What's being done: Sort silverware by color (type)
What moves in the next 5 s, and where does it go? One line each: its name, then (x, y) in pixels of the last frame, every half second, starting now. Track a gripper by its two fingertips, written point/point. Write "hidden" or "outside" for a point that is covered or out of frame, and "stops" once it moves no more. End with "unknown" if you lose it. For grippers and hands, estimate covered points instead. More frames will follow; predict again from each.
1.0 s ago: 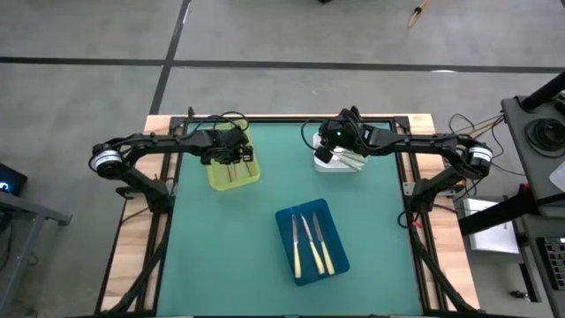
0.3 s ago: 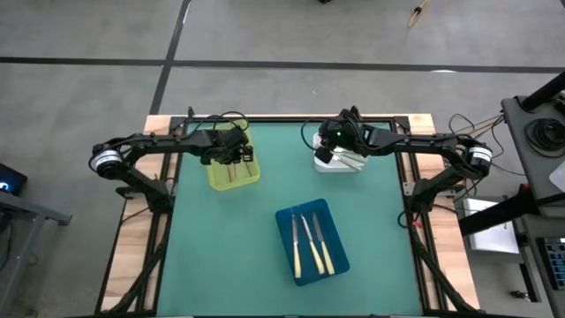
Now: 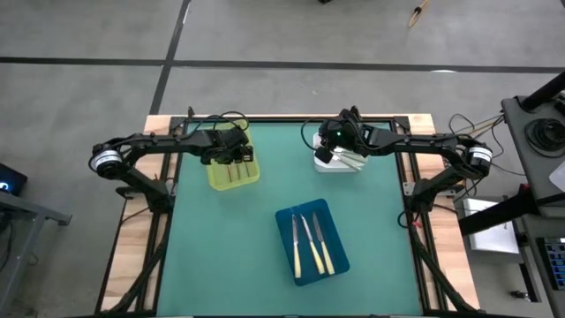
robot's left gripper: (234, 158)/(238, 158) (236, 150)/(242, 151) (241, 140)/(246, 143) (250, 155)/(252, 159) (235, 163)/(237, 167) (224, 163)/(225, 167) (223, 168)/(224, 172) (227, 177)/(228, 181) stops
robot's right gripper: (319, 134)/(323, 128) (319, 134)/(323, 129) (319, 135)/(322, 129) (312, 153)/(314, 146) (333, 170)/(334, 164) (352, 173)/(353, 166) (357, 177)/(358, 170) stops

